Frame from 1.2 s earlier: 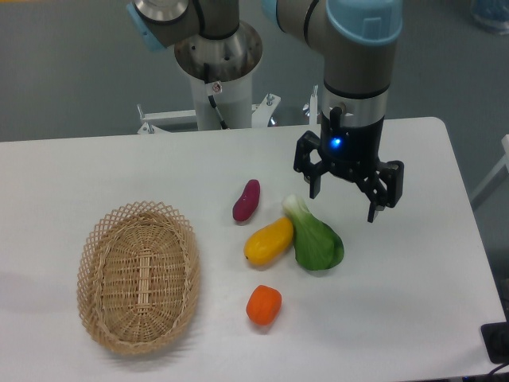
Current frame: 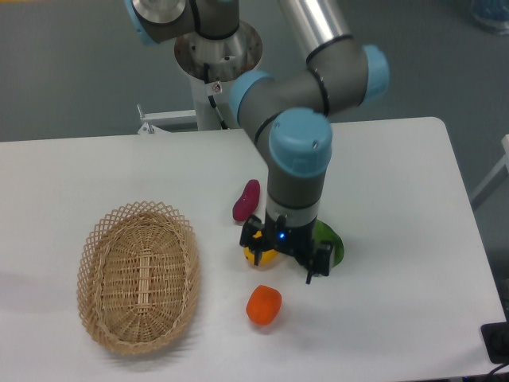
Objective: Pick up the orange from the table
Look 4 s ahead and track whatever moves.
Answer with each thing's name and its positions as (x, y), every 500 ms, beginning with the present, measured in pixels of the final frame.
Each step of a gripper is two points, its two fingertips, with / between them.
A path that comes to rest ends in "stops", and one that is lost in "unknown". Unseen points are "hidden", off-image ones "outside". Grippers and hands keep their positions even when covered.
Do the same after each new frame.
orange fruit: (264, 306) (264, 306) (264, 306) (264, 306) (264, 305) (272, 301) (280, 297) (287, 285) (293, 263)
gripper: (306, 280)/(259, 263) (287, 297)/(244, 282) (287, 312)/(245, 299) (281, 312)/(245, 301) (276, 310)/(250, 303) (273, 308)/(254, 303) (290, 310)/(269, 304) (299, 283)/(275, 273) (305, 266)/(281, 255)

